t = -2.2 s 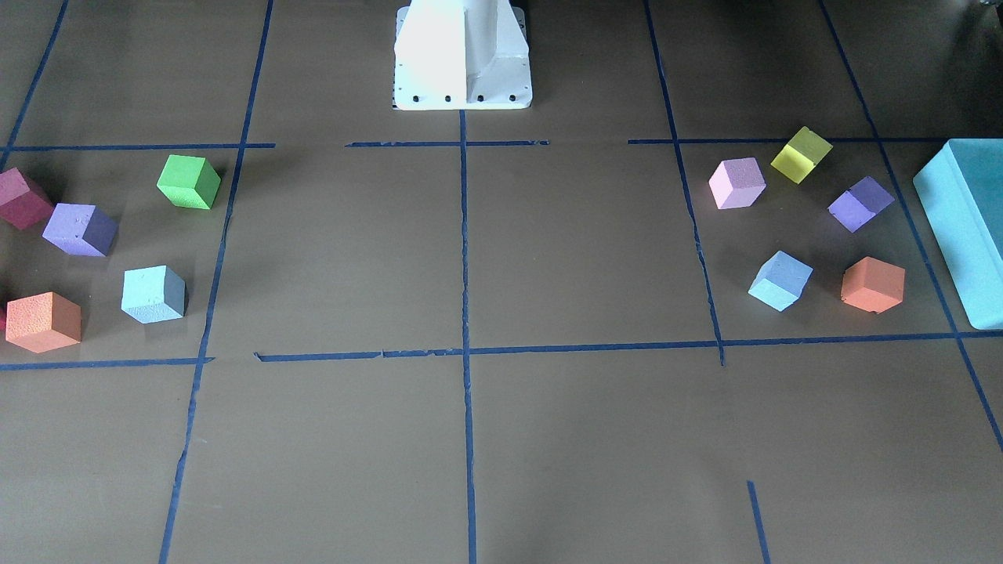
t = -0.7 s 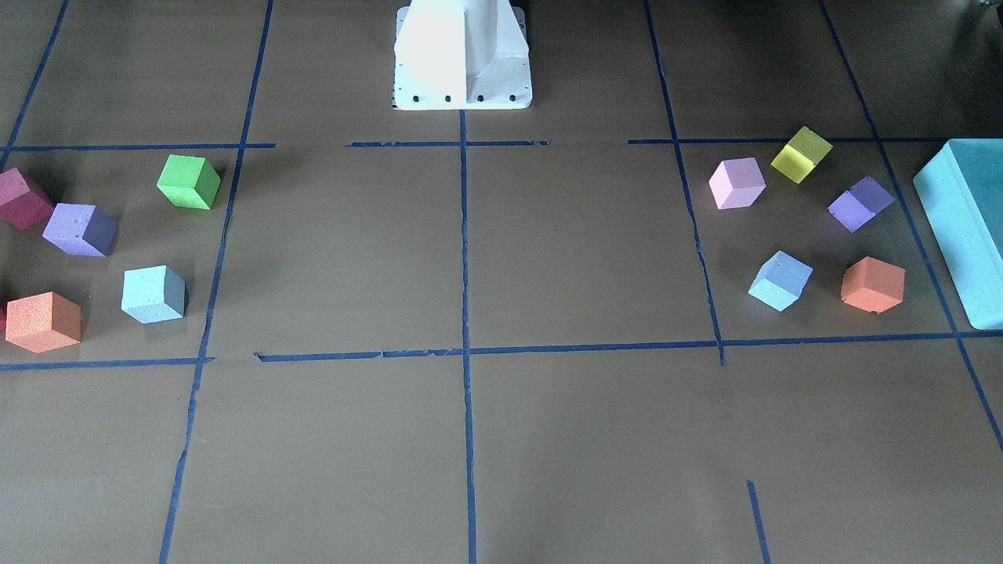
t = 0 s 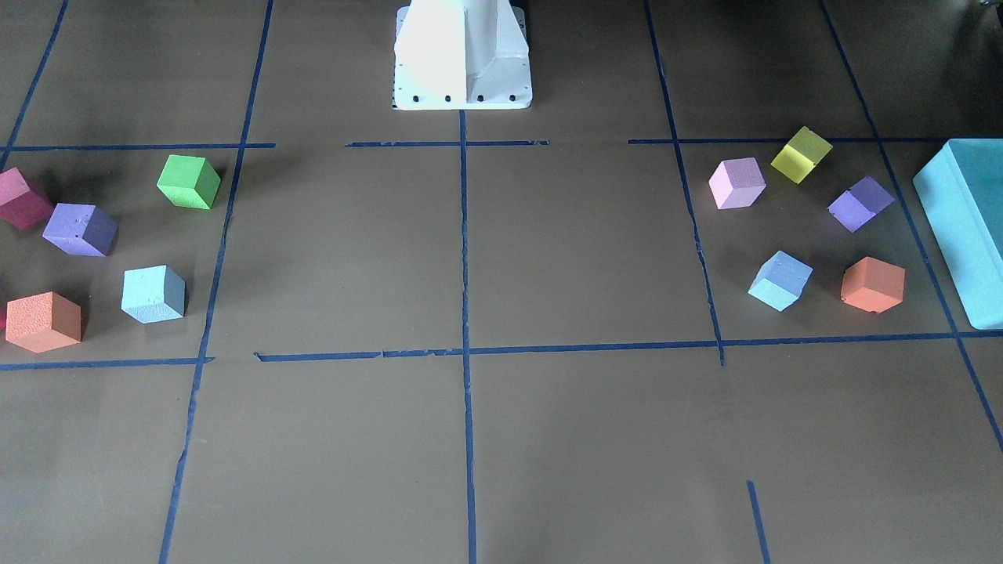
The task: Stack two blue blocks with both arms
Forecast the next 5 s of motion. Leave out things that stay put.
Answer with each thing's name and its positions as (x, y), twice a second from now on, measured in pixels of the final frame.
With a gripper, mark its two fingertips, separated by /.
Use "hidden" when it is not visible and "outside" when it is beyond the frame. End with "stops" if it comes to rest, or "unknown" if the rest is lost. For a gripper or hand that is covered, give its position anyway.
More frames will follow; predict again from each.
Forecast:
light blue block: (154, 293) (154, 293) (154, 293) (154, 293) (154, 293) (154, 293) (237, 287) (321, 281) (405, 275) (429, 270) (448, 267)
robot's right gripper: outside (97, 283)/(29, 298) (155, 308)/(95, 321) (156, 305)/(97, 316) (170, 300)/(112, 311) (177, 295)/(120, 306) (181, 296)/(144, 304) (265, 285)/(232, 295) (408, 274)/(376, 278) (470, 272)/(438, 274) (478, 269)/(447, 270)

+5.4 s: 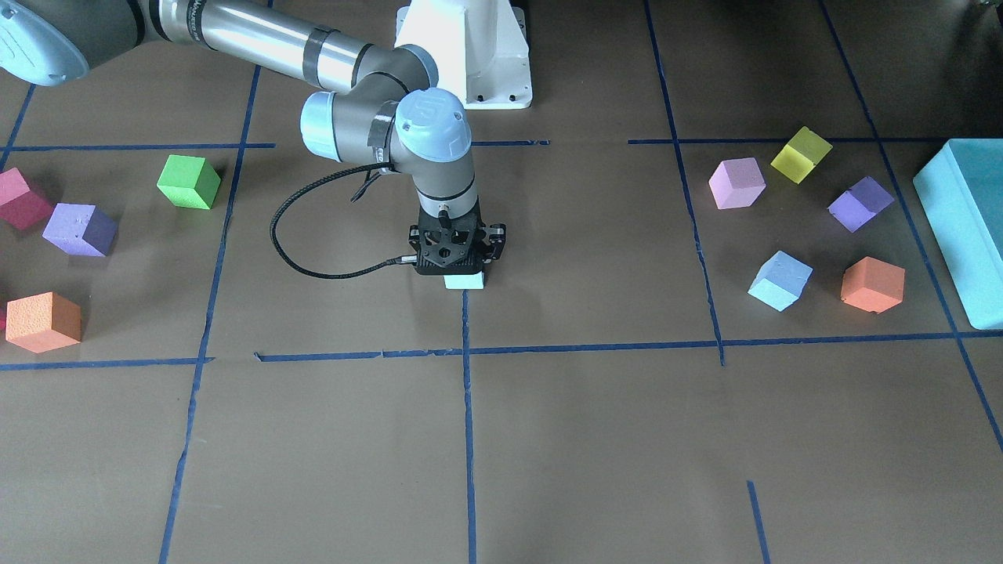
light blue block: (780, 280) (780, 280) (780, 280) (780, 280) (780, 280) (780, 280) (780, 280) (780, 280) (780, 280) (780, 280) (710, 268)
robot's left gripper: outside outside outside outside/(964, 205) (902, 263)/(846, 235) (841, 282)/(791, 251) (820, 281)/(772, 251) (812, 290)/(764, 261) (809, 298)/(762, 269) (800, 298)/(763, 275) (765, 295)/(735, 283)
robot's right gripper: (478, 269)/(447, 269) (484, 267)/(439, 269) (475, 251)/(418, 256) (348, 246)/(285, 253) (178, 260)/(109, 271) (139, 258)/(70, 270) stops

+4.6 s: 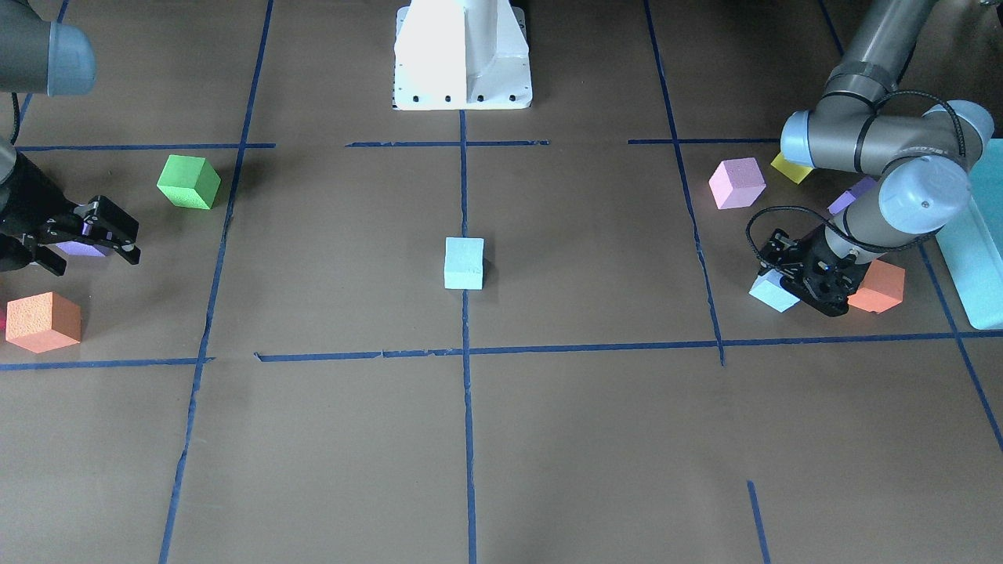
light blue block: (780, 280) (695, 266) (609, 251) hidden hidden hidden hidden (462, 242) stops
robot's left gripper: (795, 296)/(763, 278) (745, 291)/(714, 281) (593, 246)/(560, 240) (498, 242)/(466, 238) (476, 241)/(444, 238) (474, 242)/(442, 239) (475, 248)/(443, 245) (478, 253)/(447, 250) (476, 254)/(445, 251) (486, 254)/(429, 247) (495, 250)/(432, 243)

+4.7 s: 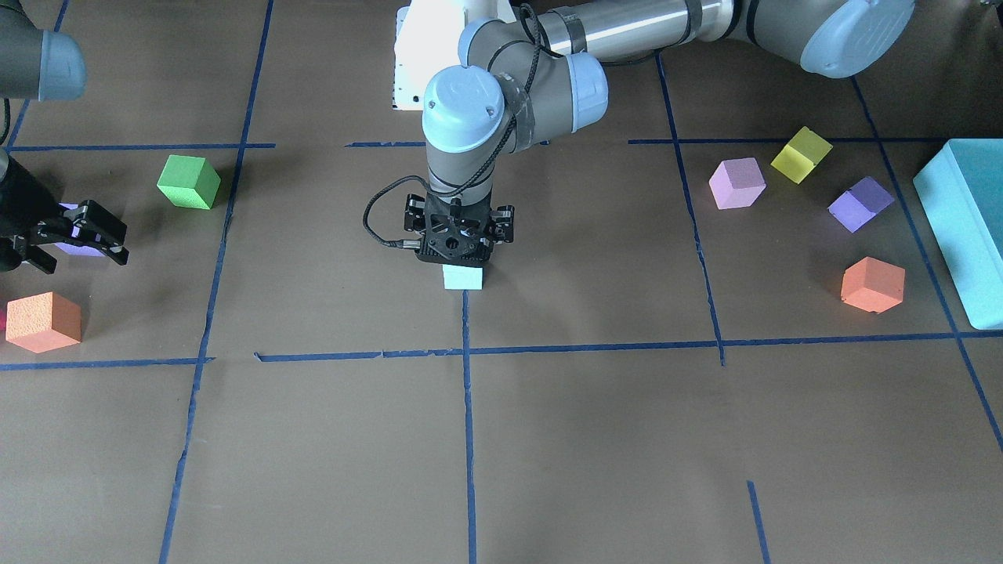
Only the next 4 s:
robot's left gripper: (486, 252)/(427, 245) (535, 248)/(471, 240) (716, 244)/(652, 224) (939, 251)/(872, 225) outside outside outside outside outside
robot's right gripper: (125, 261)/(57, 269) (124, 261)/(57, 270) (82, 260)/(12, 271) outside outside outside stops

